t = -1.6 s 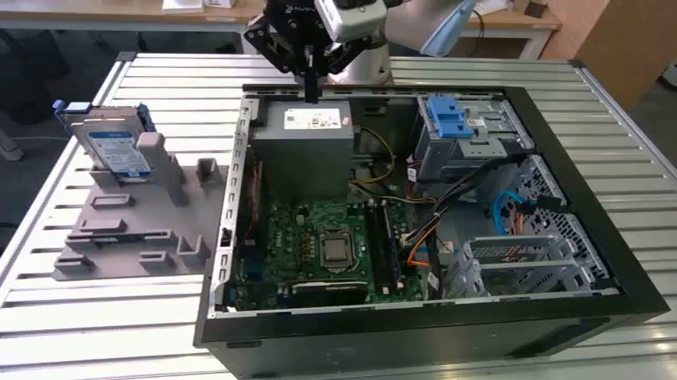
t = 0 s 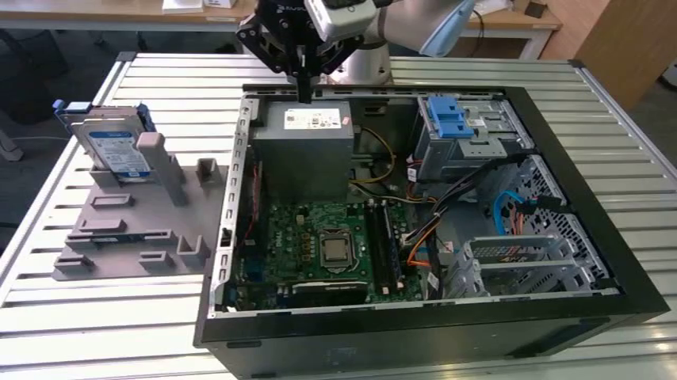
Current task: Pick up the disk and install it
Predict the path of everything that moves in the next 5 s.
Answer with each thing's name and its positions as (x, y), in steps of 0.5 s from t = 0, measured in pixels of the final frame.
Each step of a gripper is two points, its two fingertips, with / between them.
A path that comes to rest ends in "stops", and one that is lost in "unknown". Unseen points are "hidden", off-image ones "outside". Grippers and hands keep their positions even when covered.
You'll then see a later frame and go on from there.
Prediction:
gripper: (307, 101)/(307, 101) (302, 101)/(301, 101) (298, 101)/(298, 101) (295, 100)/(295, 100) (292, 100)/(292, 100) (289, 100)/(288, 100) (286, 100)/(285, 100) (283, 100)/(282, 100) (279, 100)/(279, 100) (275, 101)/(275, 100) (272, 101)/(271, 101)

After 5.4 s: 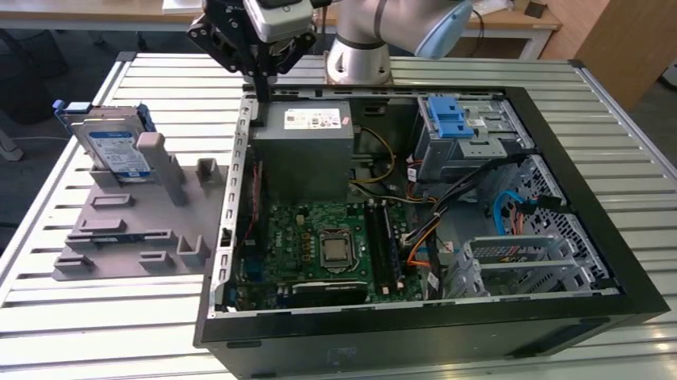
gripper: (269, 101)/(268, 101) (264, 101)/(264, 101) (260, 101)/(260, 101) (256, 101)/(256, 101) (252, 101)/(251, 101) (248, 101)/(247, 101) (244, 101)/(243, 101) (240, 101)/(239, 101) (236, 101)/(235, 101) (231, 101)/(231, 101) (227, 101)/(227, 101)

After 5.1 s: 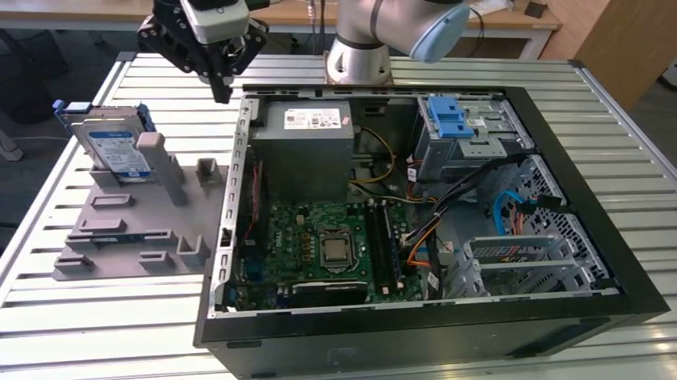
gripper: (226, 101)/(226, 101) (222, 101)/(222, 101) (218, 101)/(217, 101) (213, 101)/(213, 101) (209, 101)/(208, 101) (201, 101)/(200, 101) (190, 99)/(190, 99) (177, 97)/(177, 97) (167, 94)/(167, 94) (158, 93)/(158, 93) (151, 93)/(151, 93)

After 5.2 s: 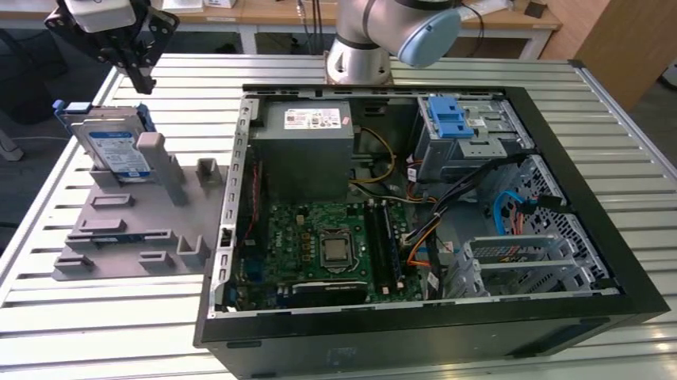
gripper: (149, 92)/(148, 92) (142, 92)/(142, 92) (137, 91)/(136, 91) (131, 91)/(131, 90) (124, 90)/(123, 90) (117, 89)/(117, 89) (111, 89)/(111, 89) (105, 89)/(104, 89) (97, 89)/(97, 89) (89, 89)/(89, 89) (82, 89)/(82, 89)

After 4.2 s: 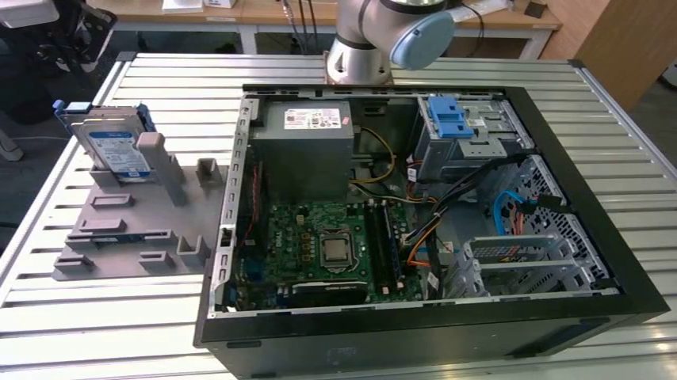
gripper: (94, 89)/(93, 89) (86, 89)/(86, 89) (79, 89)/(79, 89) (73, 89)/(73, 89) (70, 89)/(70, 89) stops

